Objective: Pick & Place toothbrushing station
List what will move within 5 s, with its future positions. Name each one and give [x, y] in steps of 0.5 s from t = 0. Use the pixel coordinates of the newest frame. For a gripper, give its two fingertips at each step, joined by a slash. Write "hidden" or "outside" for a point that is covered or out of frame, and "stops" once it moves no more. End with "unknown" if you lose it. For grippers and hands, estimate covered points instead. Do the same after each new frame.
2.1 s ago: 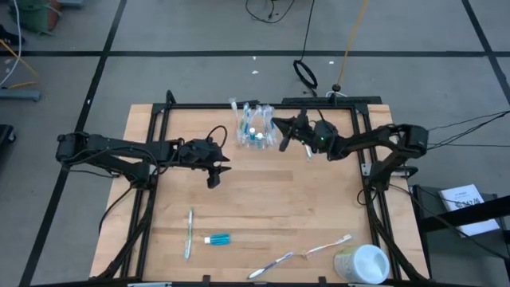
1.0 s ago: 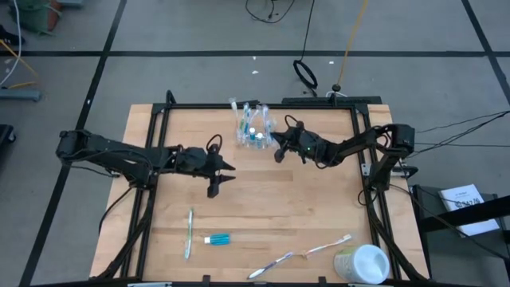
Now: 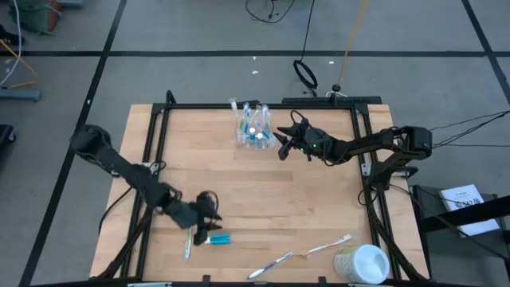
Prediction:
small blue mouthwash bottle: [218, 239] [218, 239] [218, 238] [225, 217] [241, 169] [252, 142] [254, 138] [254, 140] stops
robot's left gripper: [222, 220]/[222, 228] [210, 233]/[210, 241] [211, 236]/[211, 245] [218, 228]/[217, 232] [236, 173]/[234, 177] [239, 124]/[235, 126] [252, 125]/[247, 125] [249, 129]/[244, 128] stops
robot's right gripper: [273, 133]/[277, 128] [270, 138]/[272, 135] [270, 137]/[272, 135] [270, 139]/[272, 136] [283, 128]/[284, 126] stops

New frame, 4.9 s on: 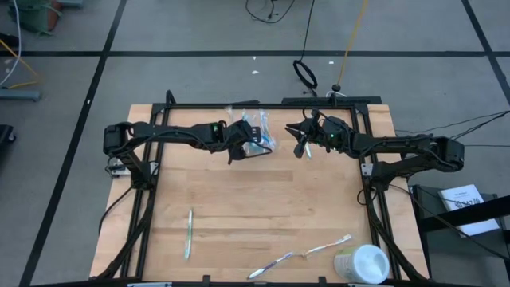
light green toothbrush: [189, 234] [189, 234] [189, 234] [189, 234] [192, 233] [197, 231] [199, 230] [201, 228] [204, 219] hidden hidden
robot's left gripper: [251, 130]/[244, 130] [256, 133]/[251, 138] [234, 142]/[236, 151] [202, 186]/[206, 194] [188, 224]/[182, 231] [195, 224]/[188, 228] [202, 233]/[193, 235] [205, 232]/[197, 234] [209, 224]/[208, 224] [239, 191]/[239, 191] [246, 134]/[246, 134]

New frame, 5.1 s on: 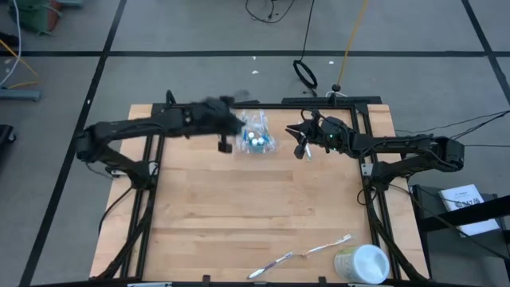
green and white toothbrush: [306, 140] [306, 140] [306, 140] [306, 140] [306, 140] [306, 140] [306, 140] [305, 140] [306, 140] [290, 129] [275, 122]
robot's left gripper: [245, 124]/[245, 124] [246, 119]/[246, 119] [241, 127]/[241, 127] [239, 129]/[239, 129] [236, 128]/[236, 129] [231, 127]/[238, 133] [227, 127]/[234, 134] [229, 130]/[235, 136] [229, 130]/[235, 136] [229, 130]/[235, 136] [234, 136]/[239, 142]
robot's right gripper: [286, 128]/[287, 126] [287, 130]/[288, 129] [286, 127]/[287, 125] [285, 122]/[286, 120] [285, 124]/[286, 122] [284, 130]/[286, 126] [296, 130]/[301, 126] [300, 131]/[305, 128] [299, 132]/[301, 131] [285, 121]/[285, 121] [273, 112]/[273, 112]

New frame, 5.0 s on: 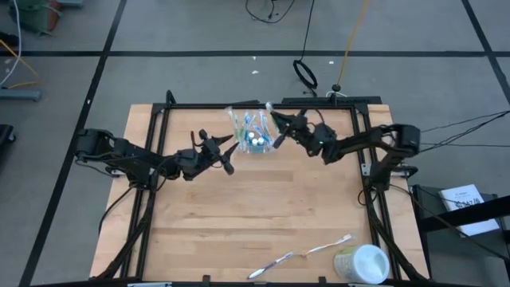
purple and white toothbrush: [270, 265] [270, 265] [270, 265] [270, 265] [270, 265] [270, 265] [270, 265] [270, 264] [269, 256] [262, 226] [260, 213]
robot's left gripper: [234, 136]/[239, 142] [234, 137]/[239, 144] [233, 138]/[239, 145] [233, 142]/[238, 149] [236, 149]/[240, 156] [236, 149]/[241, 156] [240, 160]/[243, 167] [241, 165]/[244, 171] [247, 172]/[247, 180] [255, 180]/[255, 187] [261, 183]/[264, 189]
robot's right gripper: [273, 112]/[273, 112] [267, 121]/[267, 121] [271, 129]/[271, 129] [271, 140]/[275, 136] [286, 202]/[283, 196] [299, 251]/[293, 244] [289, 261]/[284, 253] [288, 259]/[285, 252] [284, 248]/[284, 247] [275, 208]/[275, 207] [271, 187]/[270, 186]

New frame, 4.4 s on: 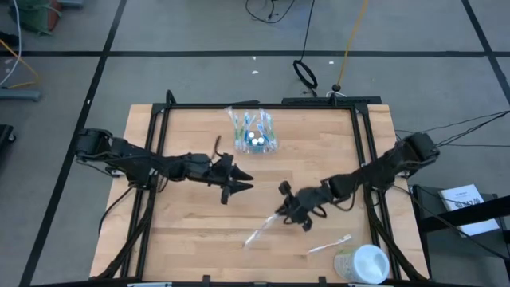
purple and white toothbrush: [262, 229] [260, 215] [259, 202] [257, 190] [256, 183] [254, 176] [232, 140] [236, 137] [240, 134] stops
robot's left gripper: [253, 179]/[253, 186] [262, 182]/[264, 188] [265, 183]/[267, 189] [265, 177]/[267, 182] [266, 178]/[266, 178] [264, 171]/[264, 171] [238, 136]/[238, 137] [240, 117]/[241, 118] [244, 124]/[244, 124] [243, 128]/[245, 129] [235, 125]/[242, 129]
robot's right gripper: [277, 215]/[276, 214] [271, 192]/[271, 191] [271, 182]/[270, 182] [270, 177]/[269, 176] [270, 176]/[269, 175] [271, 172]/[269, 168] [272, 162]/[271, 157] [270, 168]/[269, 162] [270, 167]/[269, 161] [270, 167]/[269, 160] [265, 175]/[265, 167]

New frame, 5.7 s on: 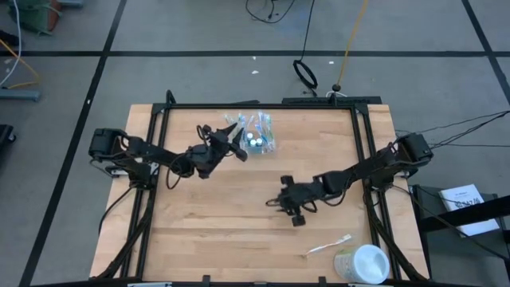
orange and white toothbrush: [328, 246] [328, 246] [328, 246] [328, 246] [328, 246] [328, 246] [328, 244] [316, 230] [288, 202] [275, 186] [273, 179]
white wipes canister: [362, 264] [365, 265] [368, 266] stops
robot's left gripper: [237, 123]/[243, 128] [240, 123]/[245, 127] [240, 125]/[245, 129] [246, 130]/[251, 134] [246, 131]/[250, 136] [245, 133]/[250, 137] [245, 133]/[250, 137] [247, 135]/[252, 139] [259, 160]/[261, 164] [260, 167]/[261, 173] [269, 171]/[272, 178]
robot's right gripper: [275, 210]/[273, 203] [318, 245]/[315, 239] [321, 249]/[318, 242] [321, 242]/[319, 238] [318, 234]/[317, 233] [319, 245]/[316, 239] [320, 252]/[316, 246] [313, 242]/[312, 241] [278, 208]/[277, 208] [269, 196]/[269, 196] [267, 190]/[266, 190]

